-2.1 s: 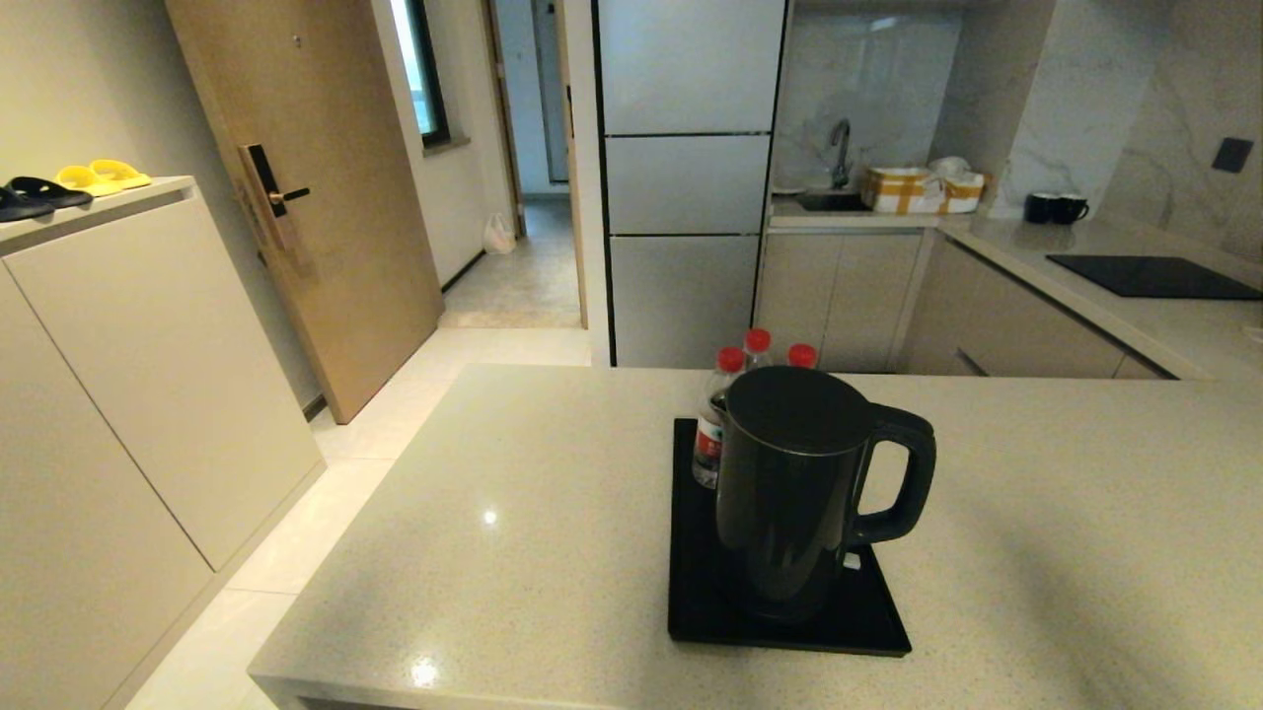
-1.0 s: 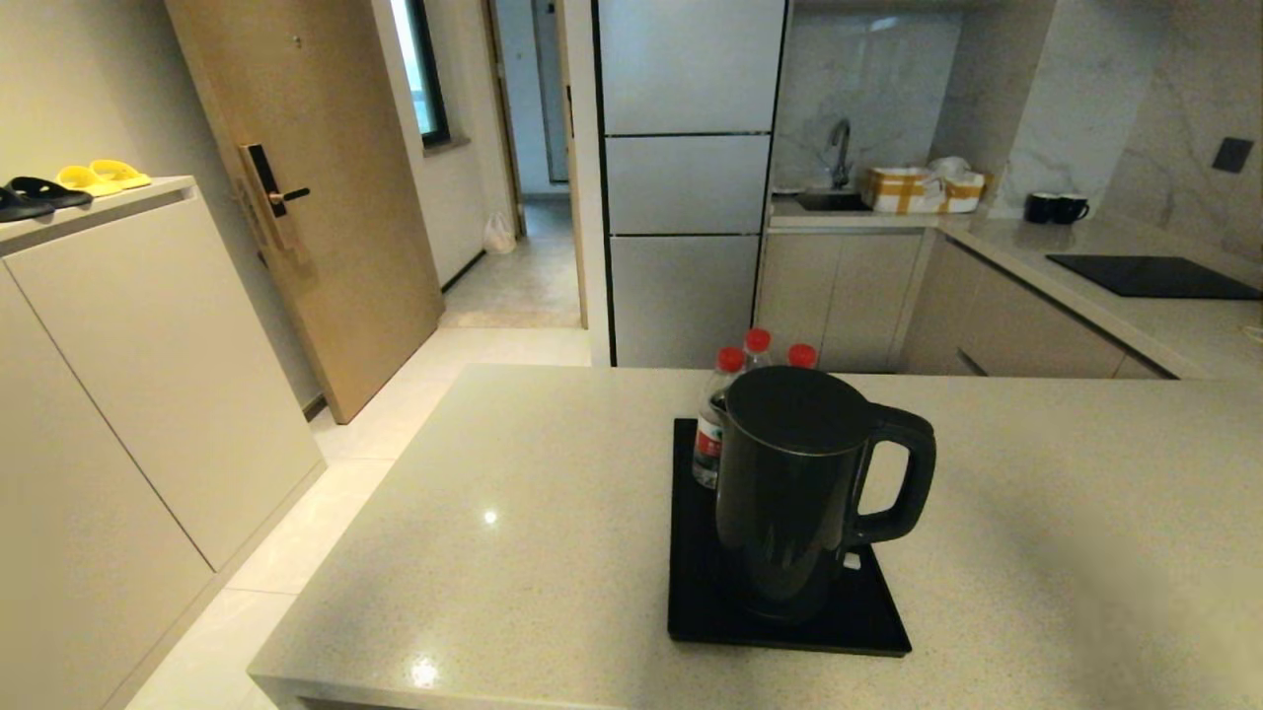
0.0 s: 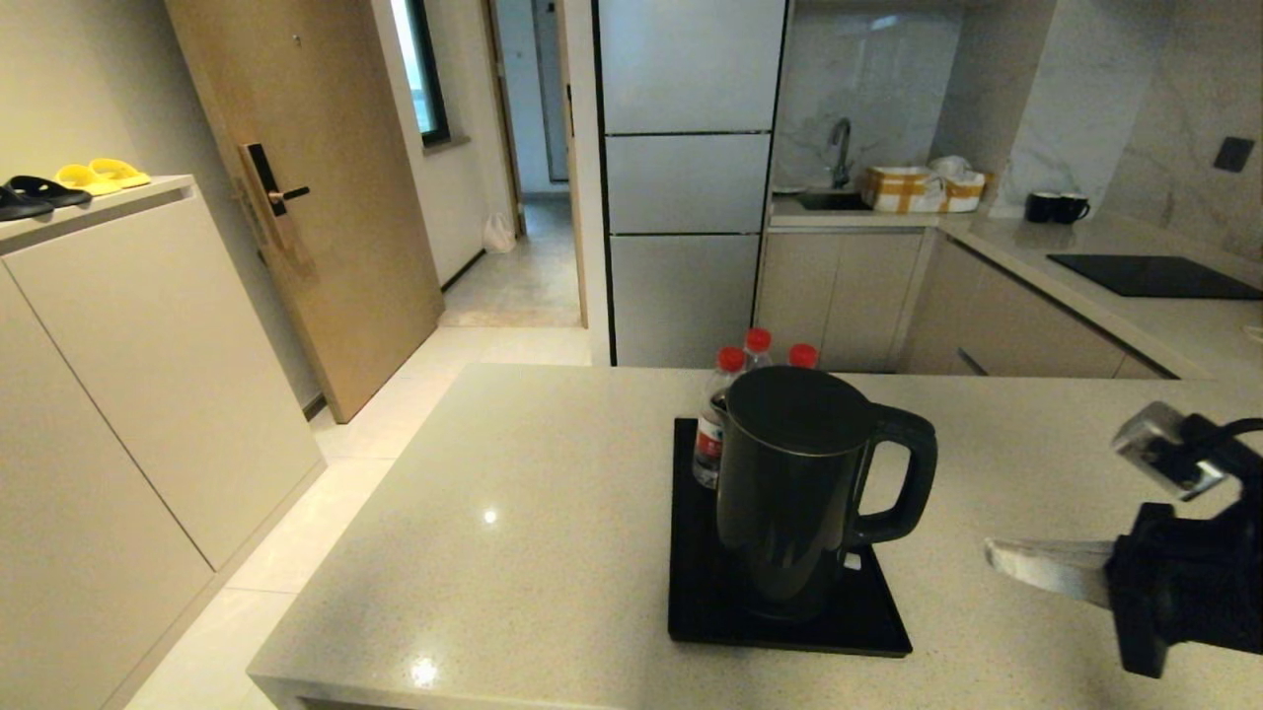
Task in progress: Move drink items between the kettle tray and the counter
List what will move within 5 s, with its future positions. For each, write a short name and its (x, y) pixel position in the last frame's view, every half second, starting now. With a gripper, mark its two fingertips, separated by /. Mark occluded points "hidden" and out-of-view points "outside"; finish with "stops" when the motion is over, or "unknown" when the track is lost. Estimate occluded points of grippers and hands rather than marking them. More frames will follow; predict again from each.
black electric kettle: (807, 491) (807, 491) (807, 491) (807, 491) (803, 490) (795, 486) (815, 480) (834, 474) (870, 448) (942, 382) (975, 386)
robot's right gripper: (983, 561)/(985, 559) (890, 530)/(920, 507) (895, 559)/(944, 516) (892, 522)/(951, 483) (850, 459)/(923, 441) (829, 467)/(901, 449) (850, 465)/(882, 457) (871, 443)/(889, 439) (901, 389)/(920, 390) (1013, 361)/(1034, 367) (1042, 368)/(1064, 374)

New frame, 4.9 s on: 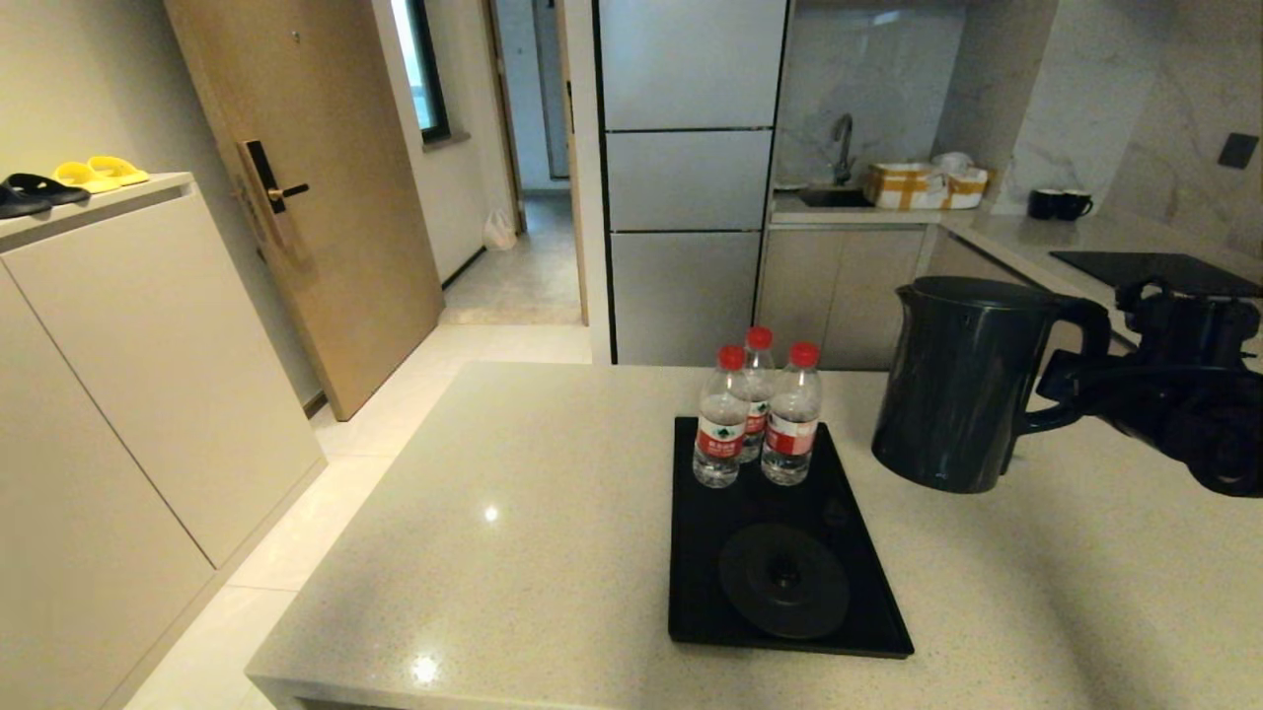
black electric kettle: (975, 381) (976, 399) (963, 412) (957, 413) (949, 415) stops
robot's right gripper: (1042, 368)/(1065, 374) (1037, 386)/(1059, 391) (1028, 406)/(1047, 409) (1006, 422)/(1048, 427) (987, 434)/(1050, 446) (987, 432)/(1058, 445) (996, 416)/(1070, 429) (1010, 393)/(1080, 403) (1021, 399)/(1048, 392) (1075, 384)/(1077, 383) outside

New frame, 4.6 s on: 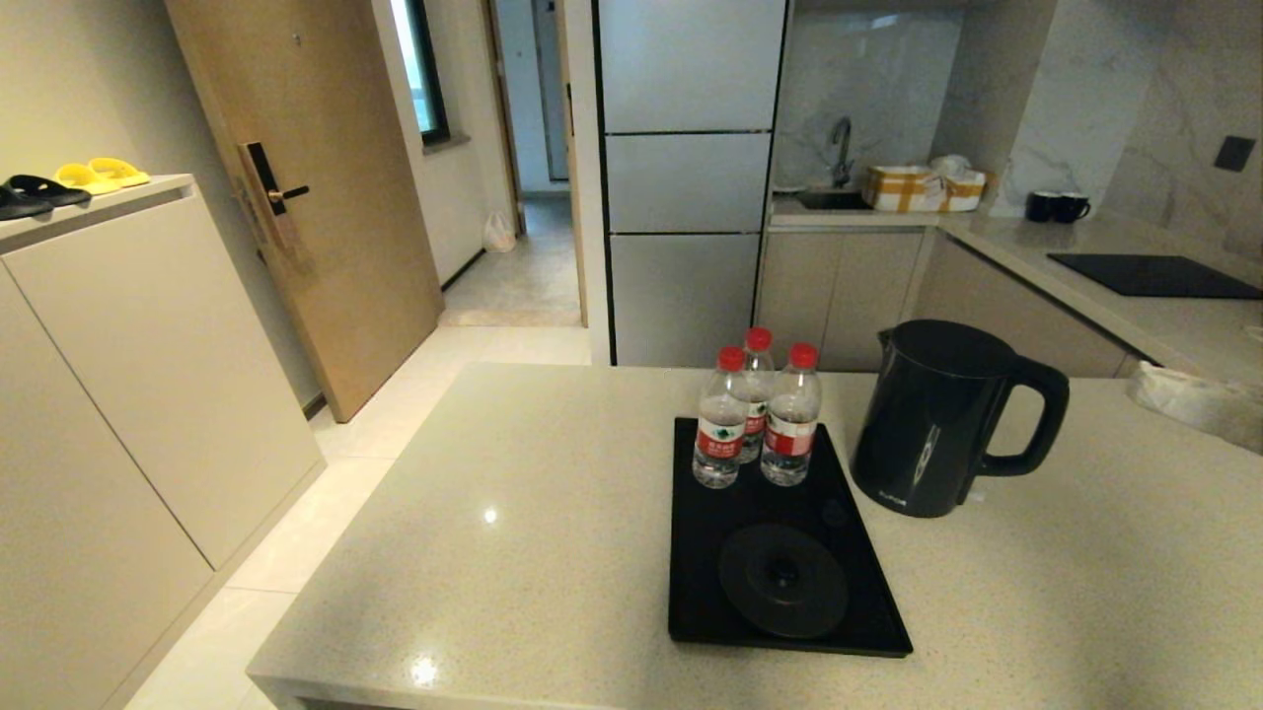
robot's right gripper: (1112, 392)/(1114, 391) outside outside outside outside outside outside outside (1157, 482)/(1160, 482) (1051, 516)/(1099, 516) (1033, 509)/(1106, 536)

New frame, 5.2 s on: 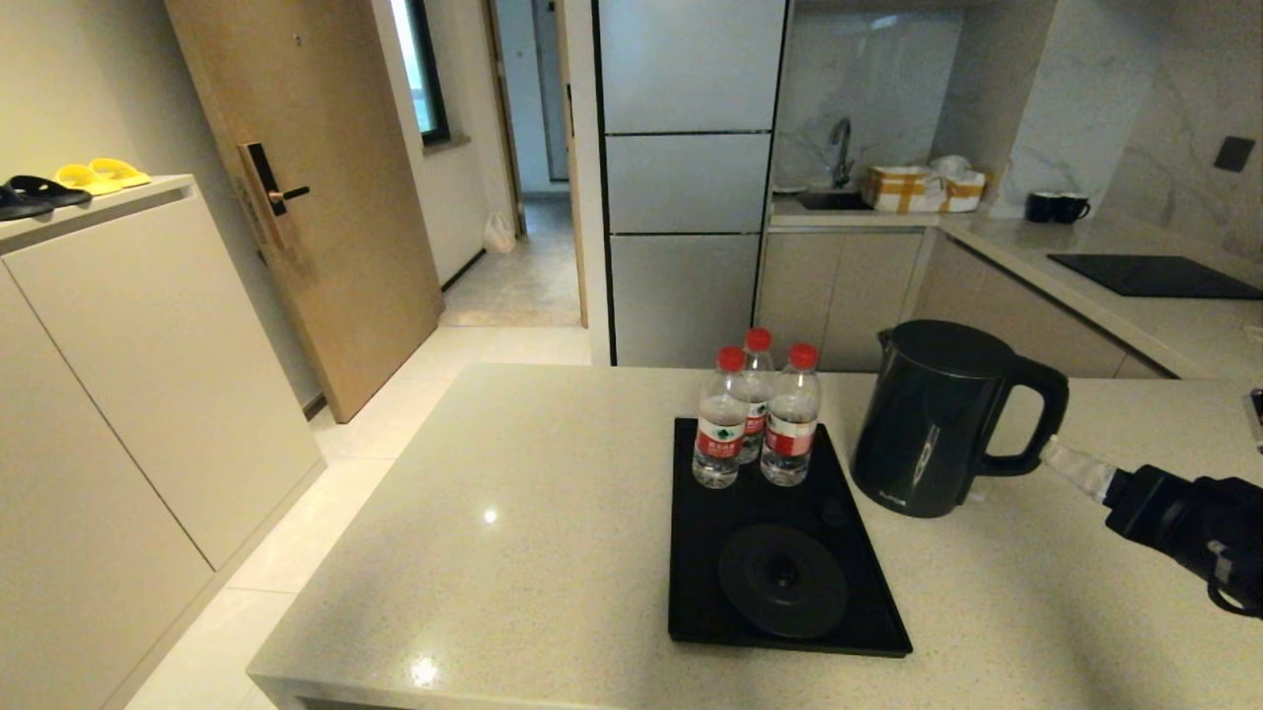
robot's right gripper: (1029, 459)/(1108, 485) (994, 468)/(1078, 490) (999, 495)/(1089, 517) (998, 501)/(1089, 525) (1004, 480)/(1094, 505) (997, 481)/(1088, 504) (996, 492)/(1092, 516) (995, 488)/(1091, 512) (991, 437)/(1088, 448) (993, 423)/(1088, 434) (995, 425)/(1087, 437)

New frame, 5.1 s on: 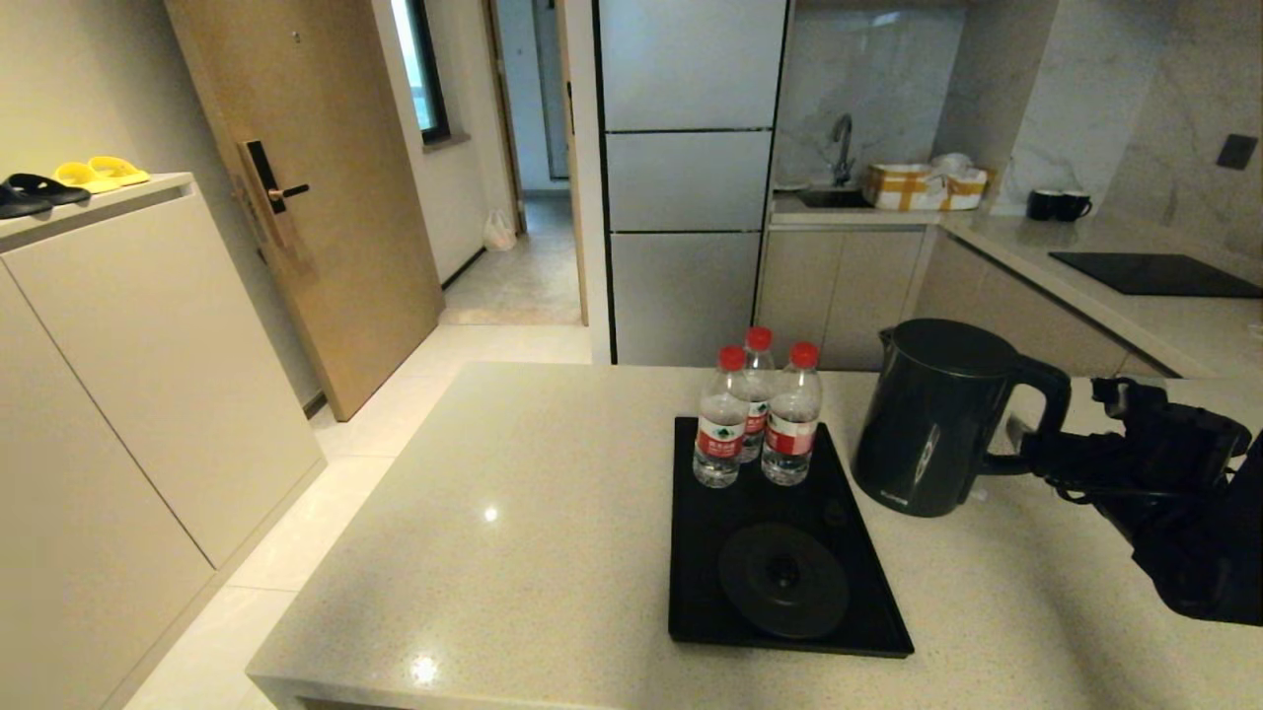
black electric kettle: (945, 416) (955, 420) (955, 420) (954, 416) (957, 414) (965, 414) (974, 409) (980, 380) (919, 383) (847, 452) (811, 481)
robot's right gripper: (1002, 423)/(1095, 437) (1024, 424)/(1120, 440) (1009, 423)/(1103, 437) (996, 411)/(1084, 423) (996, 404)/(1073, 415) (1025, 407)/(1043, 410) (1033, 397)/(1053, 400) (1042, 371)/(1062, 376) (987, 349)/(1008, 352) (907, 409)/(928, 410) (875, 434)/(895, 433)

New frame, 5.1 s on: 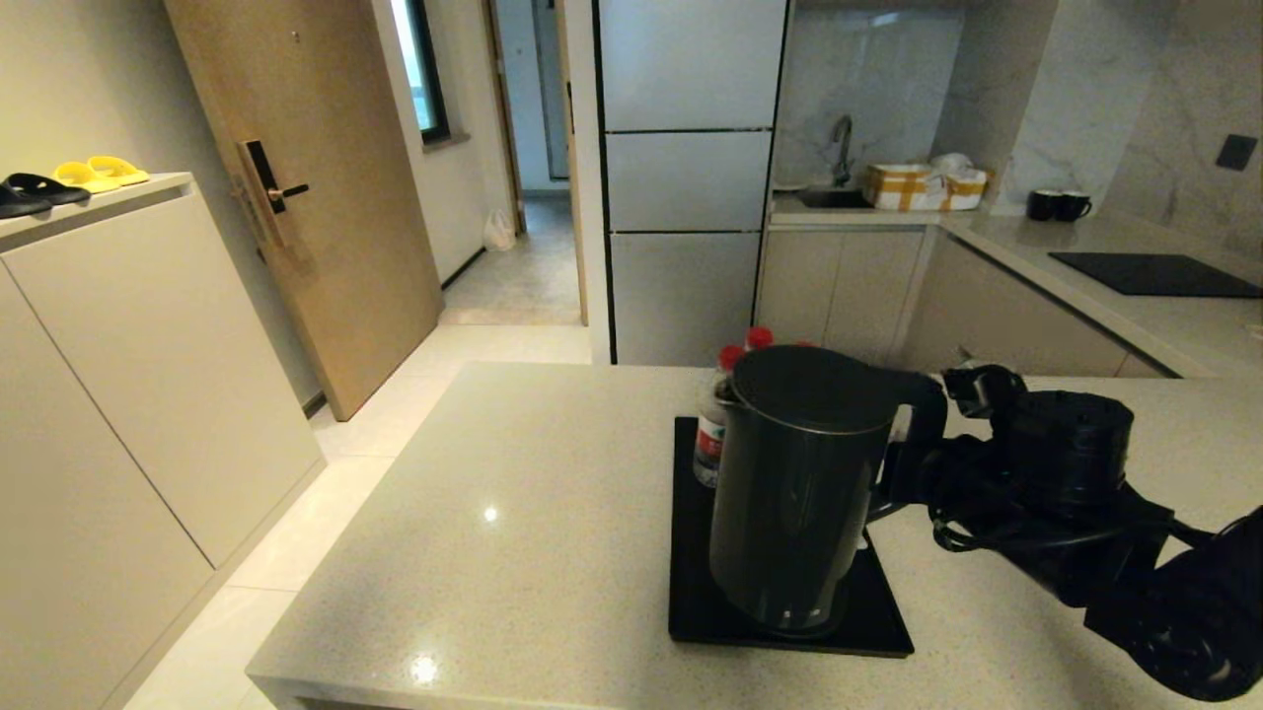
black electric kettle: (807, 483) (810, 495) (829, 493) (831, 498) (828, 501) (813, 499) stops
robot's right gripper: (872, 438)/(892, 438) (872, 457)/(891, 457) (890, 468)/(909, 469) (895, 473)/(915, 473) (887, 500)/(907, 498) (868, 518)/(913, 511) (854, 526)/(925, 512) (868, 502)/(954, 487) (949, 473)/(1029, 462) outside outside

